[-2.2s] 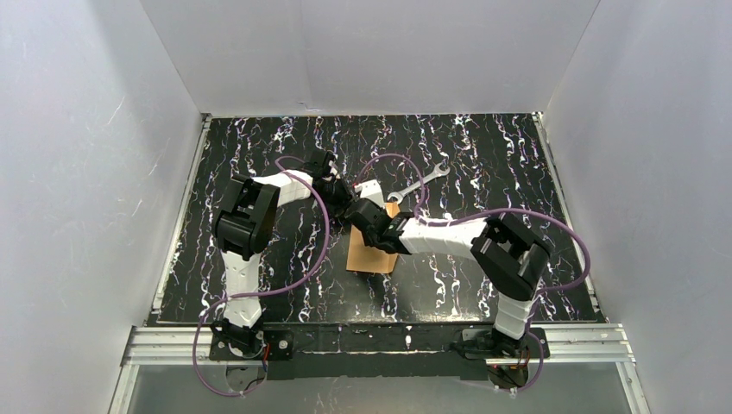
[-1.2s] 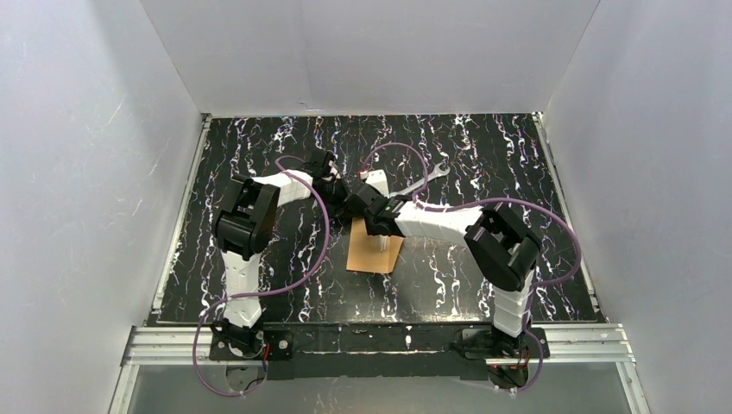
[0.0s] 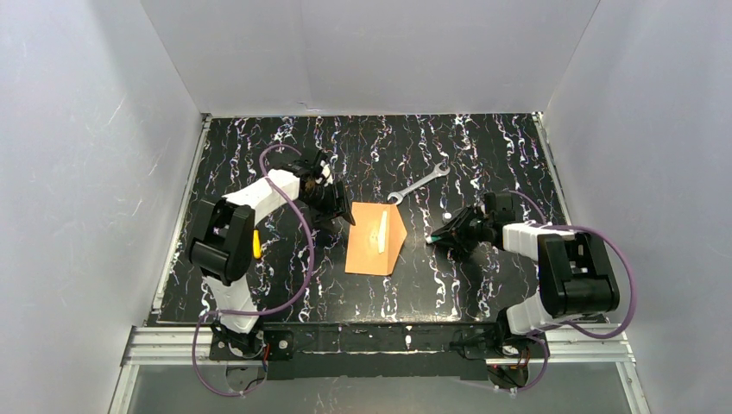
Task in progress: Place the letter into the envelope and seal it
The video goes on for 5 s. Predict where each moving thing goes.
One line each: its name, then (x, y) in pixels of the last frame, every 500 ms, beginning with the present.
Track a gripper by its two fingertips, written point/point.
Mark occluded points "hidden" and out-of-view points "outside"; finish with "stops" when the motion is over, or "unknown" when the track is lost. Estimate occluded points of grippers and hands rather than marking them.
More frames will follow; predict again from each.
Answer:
green and white glue stick: (439, 238) (438, 223) (438, 218) hidden hidden hidden hidden hidden hidden hidden hidden
robot's left gripper: (340, 231)/(355, 224) (340, 240)/(353, 234) (345, 247)/(351, 243) (346, 250)/(349, 248) (347, 253)/(349, 252) (349, 254)/(350, 253) (349, 252)/(349, 252) (358, 213)/(359, 212) (364, 212)/(364, 212) (362, 216)/(362, 216) (361, 217)/(361, 217)
robot's right gripper: (434, 234)/(437, 239) (440, 226)/(449, 241) (437, 240)/(438, 241) (405, 235)/(406, 236) (382, 224)/(383, 224) (373, 228)/(374, 228) (369, 230)/(371, 230) (366, 233)/(373, 230) (368, 230)/(372, 228) (362, 224)/(367, 221) (359, 226)/(366, 221)

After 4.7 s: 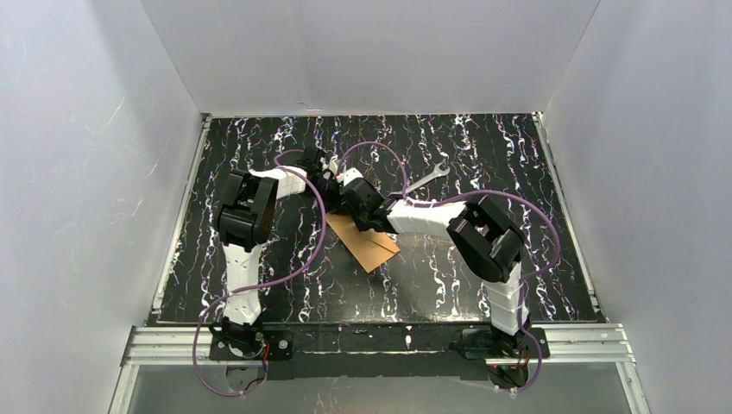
robot's right gripper: (359, 222)/(365, 219) (361, 234)/(368, 230) (366, 241)/(371, 238) (354, 230)/(357, 228) (369, 242)/(369, 242) (356, 230)/(356, 230) (380, 237)/(380, 237) (376, 232)/(378, 231) (372, 229)/(374, 228) (380, 227)/(382, 226) (401, 234)/(403, 233)

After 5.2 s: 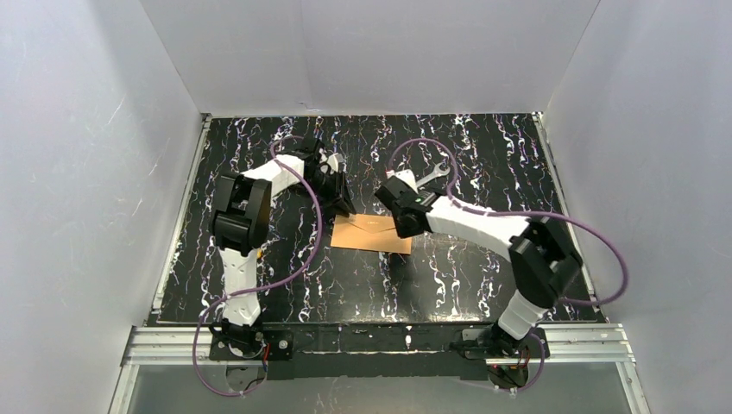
green and white glue stick: hidden hidden hidden hidden (438, 218) (437, 220) (434, 224) (401, 211) (374, 202) (365, 205) (363, 200)
robot's left gripper: (352, 215)/(356, 213) (312, 195)/(338, 190) (251, 187)/(287, 180) (238, 189)/(274, 178) (253, 177)/(288, 168) (264, 174)/(298, 166) (266, 173)/(300, 165) (318, 202)/(341, 190) (354, 197)/(363, 192) (366, 193)/(368, 192) (365, 191)/(367, 190)
robot's right gripper: (409, 232)/(412, 231) (421, 249)/(423, 249) (400, 249)/(402, 248) (403, 237)/(415, 231) (434, 226)/(441, 214) (434, 227)/(439, 216) (429, 227)/(432, 222) (392, 206)/(395, 202) (368, 201)/(370, 198) (361, 203)/(362, 201) (359, 201)/(361, 199)

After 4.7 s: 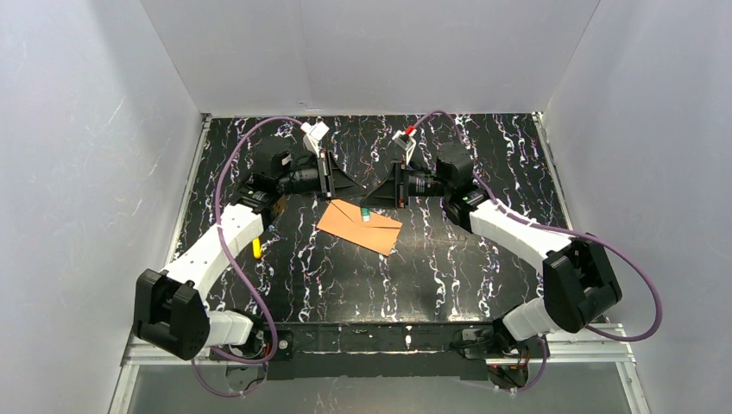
green and white glue stick: (364, 205) (362, 196) (363, 191) (361, 190) (359, 189) (357, 187) (353, 184) (356, 153) stops
robot's left gripper: (366, 192)/(367, 192) (363, 187)/(365, 186) (363, 182)/(365, 181) (360, 186)/(365, 183) (361, 189)/(363, 188) (361, 187)/(363, 186) (363, 185)/(364, 185) (365, 147)/(366, 147) stops
robot's right gripper: (360, 203)/(361, 201) (362, 208)/(366, 205) (360, 204)/(364, 201) (356, 200)/(358, 199) (356, 202)/(357, 201) (353, 199)/(354, 198) (350, 198)/(351, 196) (359, 182)/(359, 179) (351, 170)/(345, 164) stops

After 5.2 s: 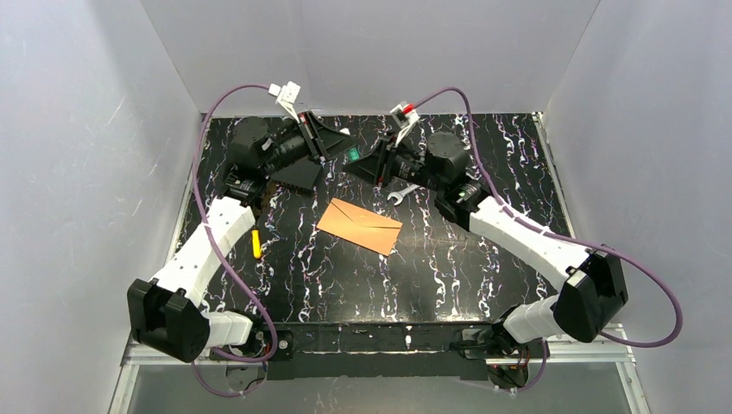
robot's left gripper: (357, 141)/(359, 140) (356, 152)/(359, 150) (364, 132)/(365, 132) (362, 128)/(362, 128) (362, 130)/(362, 129) (359, 128)/(360, 127) (354, 159)/(357, 156) (356, 153)/(359, 150) (354, 140)/(355, 143) (355, 150)/(355, 154) (356, 135)/(356, 140)
robot's right gripper: (345, 165)/(349, 162) (349, 176)/(373, 159) (365, 156)/(374, 160) (371, 146)/(369, 148) (363, 148)/(362, 150) (355, 147)/(357, 146) (354, 172)/(360, 168) (347, 168)/(367, 156) (351, 168)/(363, 151) (344, 174)/(351, 160) (338, 154)/(339, 152)

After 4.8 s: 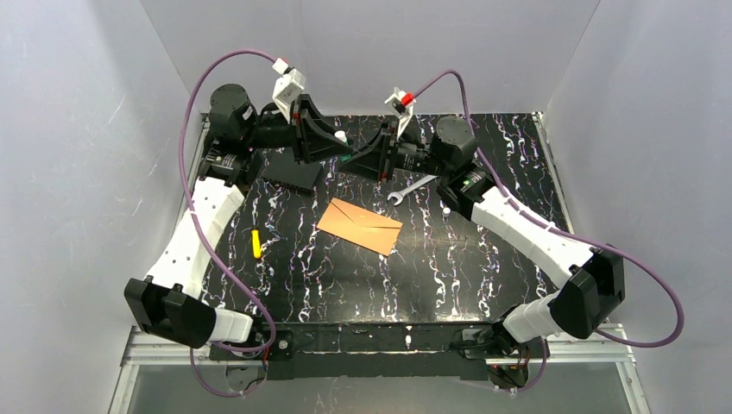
green and white glue stick: (344, 150) (345, 129) (348, 135) (348, 138) (348, 138) (349, 141) (353, 145) (355, 150) (351, 161) (346, 172) (345, 174)
robot's left gripper: (353, 147)/(353, 151) (356, 131)/(357, 132) (358, 136)/(359, 138) (361, 142)/(361, 144) (361, 143)/(361, 144) (362, 142)/(362, 145) (362, 143)/(363, 144) (359, 166)/(360, 166) (349, 188)/(350, 188) stops
robot's right gripper: (340, 164)/(341, 160) (337, 145)/(338, 143) (350, 151)/(357, 133) (345, 131)/(350, 125) (347, 125)/(349, 122) (353, 119)/(355, 117) (358, 116)/(361, 115) (386, 133)/(407, 140) (440, 216)/(463, 218) (441, 215)/(456, 217) (441, 209)/(452, 210)

